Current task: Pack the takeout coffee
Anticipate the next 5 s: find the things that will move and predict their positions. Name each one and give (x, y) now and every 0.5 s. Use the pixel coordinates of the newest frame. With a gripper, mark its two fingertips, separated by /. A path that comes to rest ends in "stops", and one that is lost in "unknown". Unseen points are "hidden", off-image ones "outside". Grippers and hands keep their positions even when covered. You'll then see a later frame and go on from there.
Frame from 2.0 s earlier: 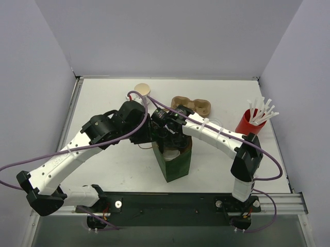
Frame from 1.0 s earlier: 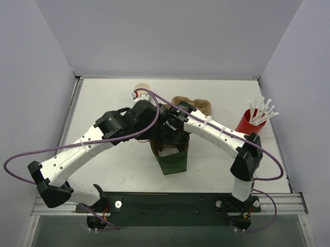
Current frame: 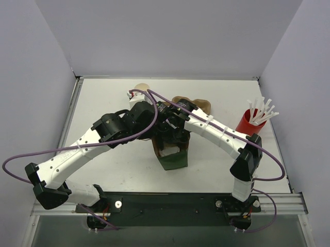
green paper bag: (171, 139) (169, 138) (168, 139) (167, 140) (167, 141) (167, 142) (167, 143) (168, 144) (168, 145) stops
robot's right gripper: (162, 149)/(174, 146) (161, 145)/(173, 142) (158, 147)/(170, 144) (158, 151)/(169, 148) (157, 152)/(168, 150) (156, 151)/(168, 149) (158, 150)/(170, 148) stops

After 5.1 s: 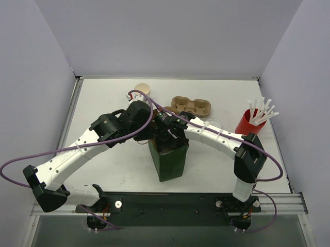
green paper bag: (169, 147) (169, 147) (169, 147) (169, 147) (169, 147) (169, 147) (169, 147) (170, 147) (171, 146) (171, 143) (171, 139)
robot's right gripper: (160, 151)/(171, 149) (160, 151)/(171, 149) (160, 151)/(171, 149) (160, 151)/(171, 149) (159, 151)/(170, 150) (160, 152)/(171, 150) (160, 152)/(171, 150) (160, 152)/(171, 150) (161, 152)/(174, 150) (161, 151)/(177, 148) (161, 147)/(178, 144)

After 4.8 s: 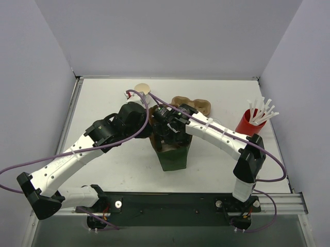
lidded white coffee cup: (170, 147) (170, 146) (170, 146) (170, 145) (170, 144) (167, 144) (166, 145) stops
robot's left gripper: (152, 129)/(152, 129) (152, 127)/(152, 127) (152, 127)/(152, 127) (152, 127)/(152, 127) (152, 127)/(152, 127) (152, 127)/(152, 127) (152, 127)/(152, 127) (152, 127)/(152, 127) (152, 126)/(152, 126) (149, 123)/(155, 123) (146, 118)/(154, 118)
robot's right gripper: (160, 148)/(177, 145) (161, 146)/(179, 143) (161, 145)/(178, 142) (159, 142)/(177, 139) (158, 141)/(176, 138) (158, 139)/(176, 136) (157, 137)/(175, 134) (157, 128)/(175, 127) (184, 105)/(201, 108) (227, 120)/(241, 128) (249, 124)/(258, 131)

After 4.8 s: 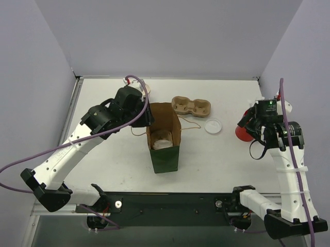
white wrapped straw: hidden (261, 112) (261, 112) (261, 112) (261, 112) (260, 113) (260, 113) (261, 113) (265, 108) (258, 96) (224, 107)
robot's left gripper: (146, 120)/(154, 120) (148, 117)/(155, 117) (151, 115)/(158, 115) (150, 114)/(158, 114) (150, 114)/(157, 113) (149, 113)/(156, 113) (148, 113)/(156, 112) (147, 112)/(154, 111) (147, 112)/(154, 112) (145, 111)/(152, 110) (137, 107)/(145, 106)
robot's right gripper: (243, 124)/(254, 133) (260, 119)/(266, 125) (268, 108)/(274, 113) (264, 105)/(269, 109) (261, 107)/(266, 111) (263, 109)/(264, 109) (264, 108)/(264, 108) (271, 107)/(271, 107) (277, 100)/(277, 100) (272, 93)/(272, 93) (214, 87)/(214, 87)

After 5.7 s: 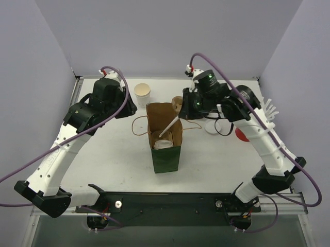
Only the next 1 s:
white wrapped straw: (171, 125) (170, 139) (172, 140)
robot's left gripper: (128, 109)/(136, 108) (120, 112)/(135, 108) (115, 112)/(132, 108)
robot's right gripper: (179, 115)/(179, 115) (173, 108)/(191, 107) (198, 103)/(217, 107)

